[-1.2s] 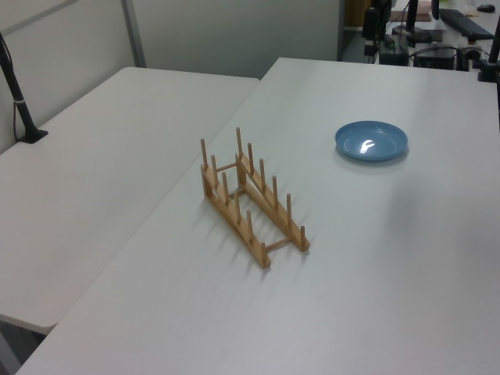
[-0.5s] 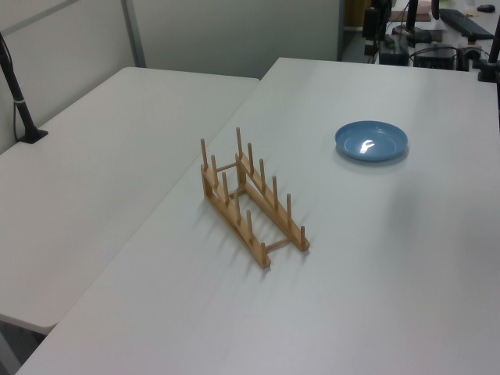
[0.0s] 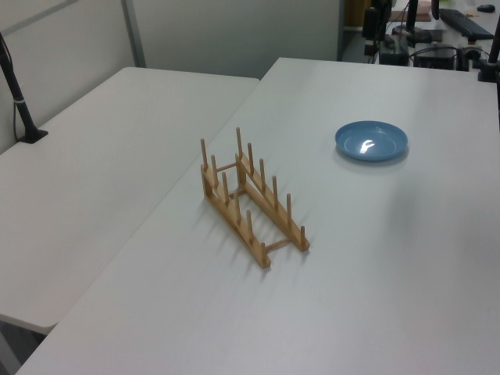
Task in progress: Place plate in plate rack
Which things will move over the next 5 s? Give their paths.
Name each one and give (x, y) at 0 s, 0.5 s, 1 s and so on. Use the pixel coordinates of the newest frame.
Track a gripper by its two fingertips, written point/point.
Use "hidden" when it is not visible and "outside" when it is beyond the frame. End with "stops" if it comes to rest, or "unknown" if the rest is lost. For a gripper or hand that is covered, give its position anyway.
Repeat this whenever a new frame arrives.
blue plate: (371, 141) (371, 141) (371, 141) (371, 141) (371, 141) (371, 141) (371, 141) (367, 140) (358, 133) (338, 105) (306, 73)
gripper: (378, 41)/(369, 55) (376, 43)/(372, 57) (388, 42)/(388, 56) (396, 65)/(394, 81) (400, 90)/(395, 105) (395, 109)/(386, 122) (390, 124)/(380, 132) (385, 129)/(384, 131) (375, 117)/(374, 117) (357, 85)/(356, 86) (320, 47)/(320, 47)

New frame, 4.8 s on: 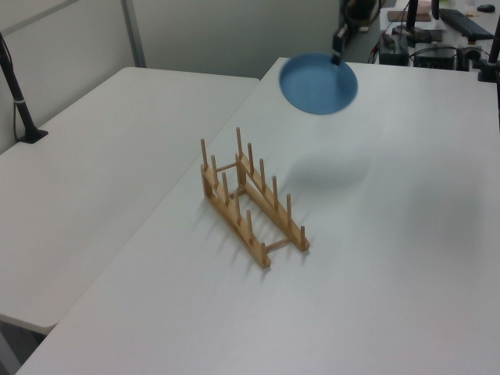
blue plate: (318, 84) (285, 55) (256, 61) (231, 82) (223, 99) (222, 111) (228, 127) (230, 134) stops
gripper: (333, 61)/(333, 62) (299, 25)/(299, 26) (274, 23)/(274, 24) (256, 48)/(255, 49) (247, 64)/(246, 66) (245, 76)/(244, 78) (247, 81)/(240, 97) (258, 62)/(237, 87) (302, 59)/(271, 72) (369, 64)/(332, 72) (394, 41)/(363, 47)

